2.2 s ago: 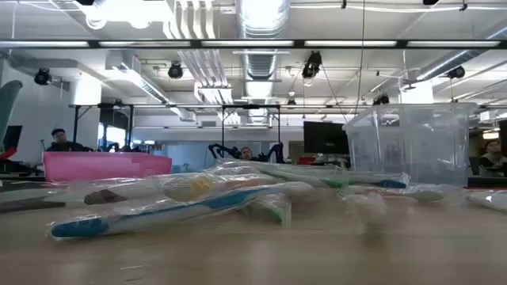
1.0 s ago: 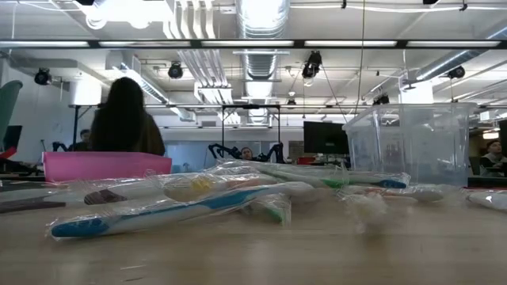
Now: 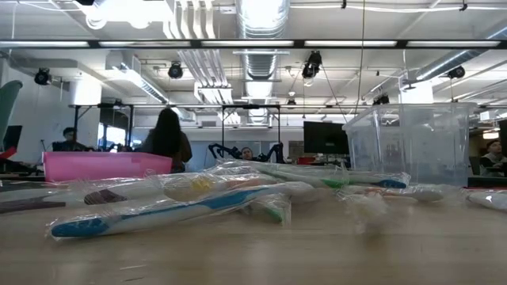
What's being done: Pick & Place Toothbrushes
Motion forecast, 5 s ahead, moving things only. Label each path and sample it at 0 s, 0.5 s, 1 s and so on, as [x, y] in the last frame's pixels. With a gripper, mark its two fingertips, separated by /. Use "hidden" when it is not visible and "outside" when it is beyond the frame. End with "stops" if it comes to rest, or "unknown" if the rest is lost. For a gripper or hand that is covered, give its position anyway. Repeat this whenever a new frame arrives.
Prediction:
clear plastic bin: [411, 146] [411, 146] [411, 146] [411, 146] [411, 146] [411, 146] [411, 146] [411, 146] [412, 145] [421, 144] [423, 144]
robot's right gripper: outside outside [318, 4]/[318, 6] [353, 1]/[353, 1] [381, 35]/[381, 35] [414, 74]/[414, 74] [400, 101]/[400, 101] [369, 128]/[372, 129] [365, 148]/[377, 149] [332, 122]/[345, 128] [420, 106]/[423, 104]

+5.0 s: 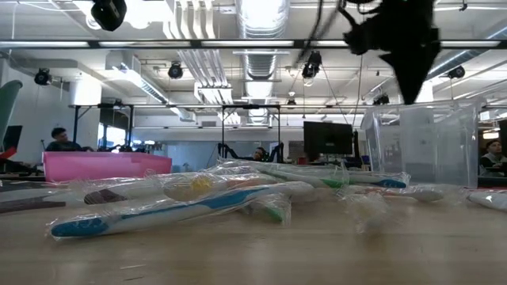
robot's right gripper: [420, 106]/[423, 104] [453, 119]/[453, 116] [464, 126]/[464, 123] [474, 125]/[475, 121] [468, 108]/[470, 107] [394, 61]/[396, 62] [308, 25]/[312, 24] [265, 41]/[267, 41] [272, 48]/[277, 48] [283, 36]/[287, 36] [299, 10]/[297, 11]

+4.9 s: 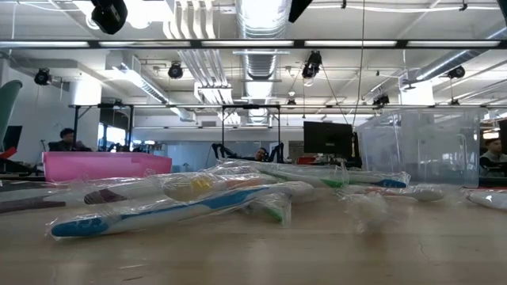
robot's right gripper: [295, 18]/[294, 19] [331, 11]/[322, 9] [350, 55]/[333, 53] [351, 98]/[328, 96] [360, 136]/[341, 133] [421, 161]/[399, 159] [420, 153]/[397, 147] [362, 157]/[361, 156] [365, 163]/[366, 163] [372, 183]/[374, 183] [372, 194]/[374, 192]

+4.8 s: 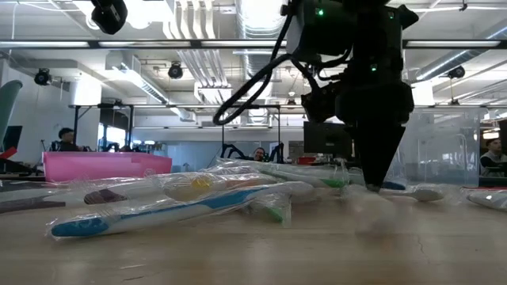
wrapped blue and white toothbrush: [341, 180] [335, 158] [328, 136] [318, 78] [326, 46] [351, 53] [375, 70] [391, 95] [408, 114] [413, 119] [415, 136]
robot's right gripper: [371, 193]/[373, 191] [370, 189]/[370, 189] [370, 149]/[370, 149] [351, 83]/[352, 83] [346, 53]/[347, 53] [375, 66]/[377, 66] [395, 78]/[396, 78] [416, 100]/[417, 99] [437, 115]/[437, 114] [443, 119]/[443, 118] [439, 119]/[441, 116]

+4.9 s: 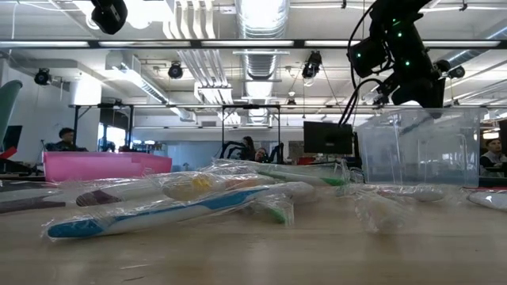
wrapped blue and white toothbrush: [414, 126] [417, 177] stops
robot's right gripper: [439, 119]/[441, 116] [437, 120]/[441, 116] [415, 109]/[421, 105] [357, 81]/[361, 82] [288, 27]/[289, 28] [283, 32]/[283, 32] [278, 56]/[278, 56] [274, 77]/[274, 77] [281, 87]/[282, 87] [271, 82]/[271, 83] [274, 105]/[274, 105]

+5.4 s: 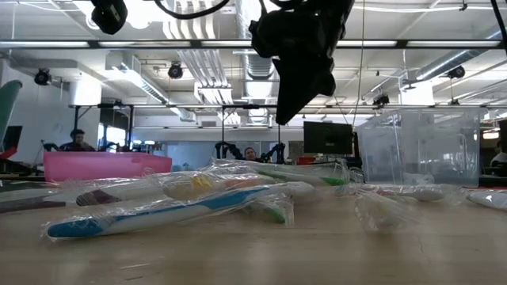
wrapped green and white toothbrush: [282, 173] [282, 173] [283, 172] [283, 168] [277, 151] [275, 91] [266, 53] [252, 30] [238, 8] [314, 118] [360, 184]
wrapped dark blue and white toothbrush: [292, 176] [292, 176] [292, 176] [287, 174] [274, 166] [256, 138] [238, 116] [220, 98] [201, 80] [261, 142] [297, 179]
robot's right gripper: [281, 124]/[282, 124] [267, 144]/[274, 148] [277, 168]/[285, 170] [289, 185]/[293, 186] [271, 149]/[271, 150] [266, 77]/[266, 78] [331, 116]/[332, 116] [332, 71]/[332, 72] [216, 12]/[217, 13] [299, 152]/[299, 152] [330, 189]/[331, 190]

